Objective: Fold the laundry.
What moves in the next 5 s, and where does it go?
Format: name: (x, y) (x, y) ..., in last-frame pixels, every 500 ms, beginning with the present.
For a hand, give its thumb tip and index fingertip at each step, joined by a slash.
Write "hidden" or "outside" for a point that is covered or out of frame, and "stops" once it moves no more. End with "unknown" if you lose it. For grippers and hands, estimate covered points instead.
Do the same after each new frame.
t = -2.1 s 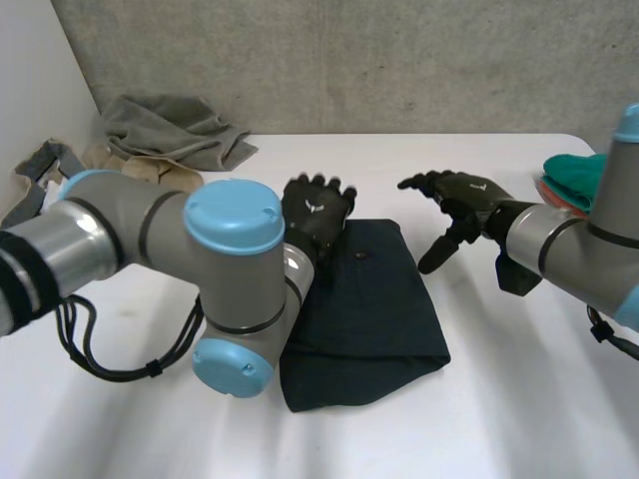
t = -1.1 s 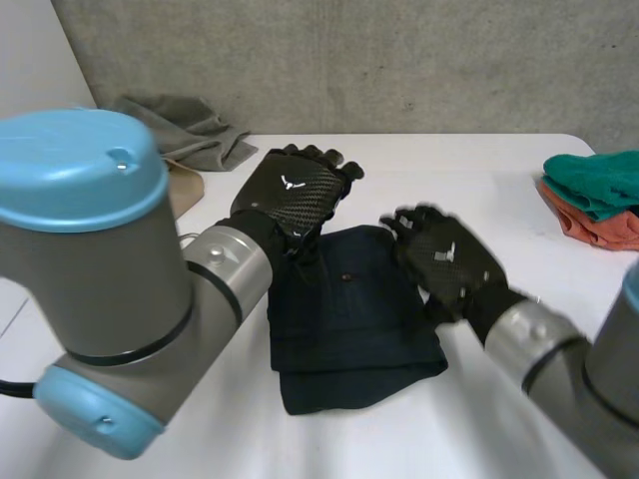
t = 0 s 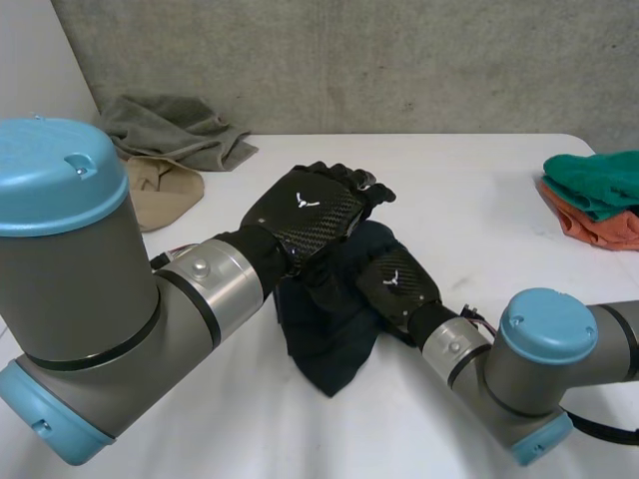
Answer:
dark navy shorts: (342, 297) (341, 277) (534, 50) (601, 163) stops
khaki shorts: (96, 205) (96, 205) (96, 205) (96, 205) (96, 205) (96, 205) (96, 205) (115, 205) (192, 228) (310, 285) (310, 285)
left robot hand: (333, 305)/(392, 197) (333, 299)/(396, 188) (344, 256)/(409, 131) (354, 271)/(421, 152) (265, 220)/(310, 107) (175, 169)/(199, 63) (118, 174)/(128, 95) (149, 206)/(163, 162) (213, 176)/(236, 115) (239, 193)/(266, 80) (205, 279)/(226, 244)
right robot hand: (384, 324)/(355, 279) (384, 291)/(359, 249) (574, 72)/(554, 25) outside outside outside (547, 204)/(507, 100) (486, 314)/(438, 222) (500, 300)/(455, 204) (501, 295)/(454, 197) (427, 338)/(377, 242)

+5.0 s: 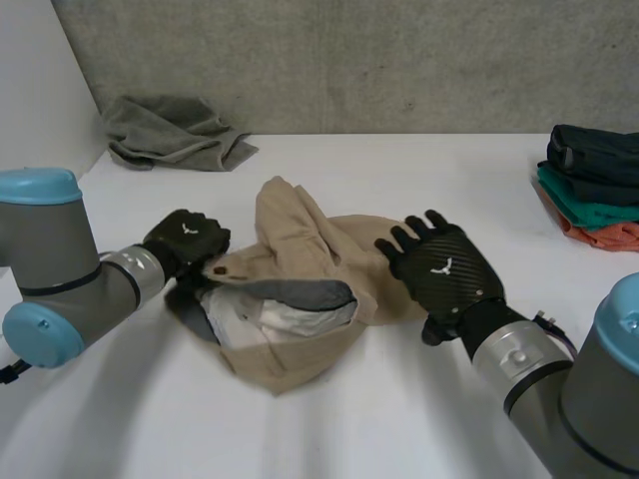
khaki shorts: (310, 285) (170, 65) (357, 265) (355, 287) (359, 310) (358, 311) (368, 312) (411, 317) (413, 313) (413, 313) (398, 326)
left robot hand: (205, 279)/(226, 244) (262, 70)/(282, 20) (423, 269)/(468, 196) (407, 243)/(454, 140) (282, 197)/(312, 90) (267, 283)/(307, 220) (310, 313)/(345, 267) (349, 399)/(397, 317) (287, 275)/(316, 186) (313, 244)/(345, 168) (324, 254)/(351, 192)
right robot hand: (427, 338)/(377, 242) (502, 289)/(470, 190) (557, 267)/(535, 169) (554, 268)/(527, 172) (497, 315)/(451, 215) (435, 376)/(393, 284) (426, 349)/(406, 302) (449, 208)/(428, 178) (545, 223)/(515, 136) (481, 229)/(471, 150) (444, 238)/(422, 181)

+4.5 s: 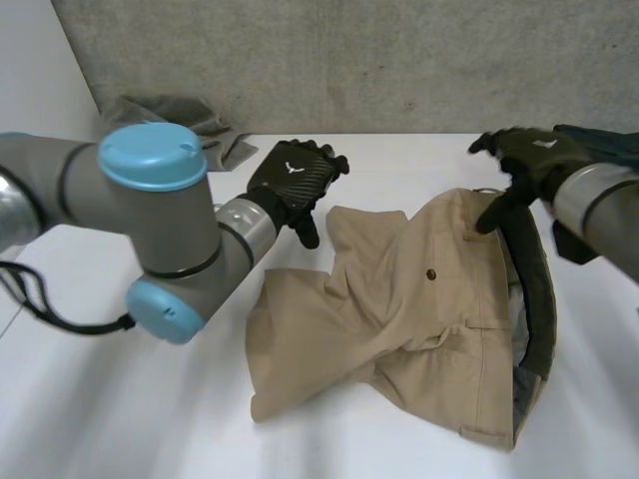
khaki shorts: (413, 313) (398, 326) (383, 339) (363, 230) (343, 91) (343, 152) (351, 261) (349, 289) (346, 299) (357, 269) (371, 228)
left robot hand: (313, 244)/(345, 168) (324, 254)/(351, 192) (335, 263)/(356, 217) outside outside (248, 279)/(268, 235) (228, 303)/(259, 228) (225, 306)/(258, 220) (240, 284)/(266, 214) (209, 207)/(228, 155) (166, 116)/(180, 82)
right robot hand: (481, 229)/(471, 150) (444, 238)/(422, 181) (407, 248)/(373, 211) outside outside (452, 254)/(431, 217) (490, 288)/(449, 219) (488, 299)/(447, 227) (443, 279)/(422, 237) (474, 204)/(458, 172) (523, 114)/(509, 87)

